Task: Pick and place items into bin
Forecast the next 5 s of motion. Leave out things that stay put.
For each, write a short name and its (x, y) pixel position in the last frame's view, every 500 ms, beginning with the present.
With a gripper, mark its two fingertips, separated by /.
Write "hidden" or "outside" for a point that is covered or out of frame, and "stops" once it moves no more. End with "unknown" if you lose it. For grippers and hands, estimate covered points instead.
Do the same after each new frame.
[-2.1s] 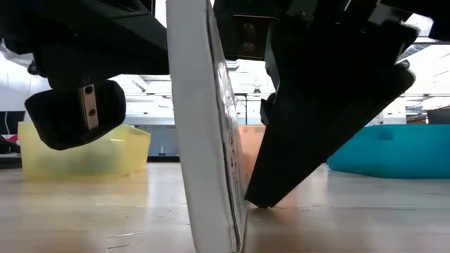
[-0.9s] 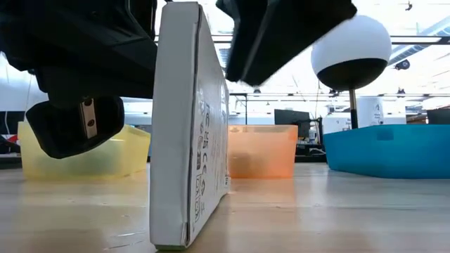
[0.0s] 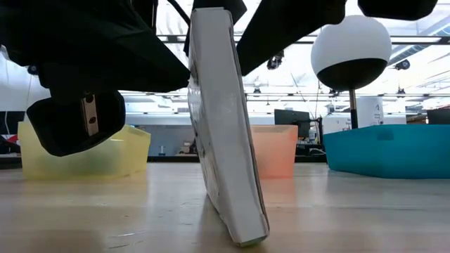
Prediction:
white card reader box: (224, 128) (219, 134) (225, 139) (253, 115) (281, 91) (361, 61) (402, 94) (383, 125) (393, 137) hidden hidden
robot's left gripper: (184, 76)/(184, 76) (186, 78)/(186, 78) (194, 78)/(194, 78) (198, 67)/(198, 67) (176, 102)/(176, 102) (121, 143)/(121, 143) (135, 109)/(135, 109) (147, 104)/(147, 104) (147, 104)/(147, 104) (163, 90)/(163, 90) outside
robot's right gripper: (227, 76)/(190, 64) (209, 63)/(169, 49) (231, 85)/(189, 76) (280, 129)/(238, 124) (293, 107)/(288, 108) (383, 33)/(385, 35) (408, 77)/(413, 78) (369, 116)/(375, 119) (372, 125)/(391, 131) (377, 82)/(393, 88) outside

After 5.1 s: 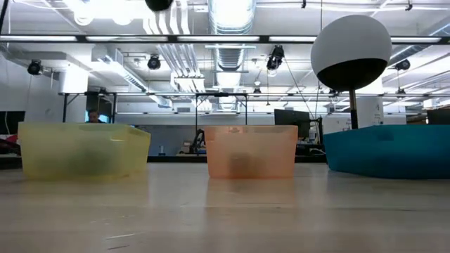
robot's left gripper: outside outside (121, 11)/(121, 11) outside (96, 19)/(96, 19) (100, 22)/(100, 22) (113, 37)/(113, 37) (114, 39)/(114, 39) (120, 51)/(120, 51) (125, 61)/(125, 61) (127, 67)/(127, 67)
robot's right gripper: outside outside/(320, 12) (361, 39)/(367, 50) (360, 8)/(354, 21) (363, 50)/(359, 62) (361, 58)/(358, 69) (350, 43)/(347, 56) (348, 45)/(345, 58) stops

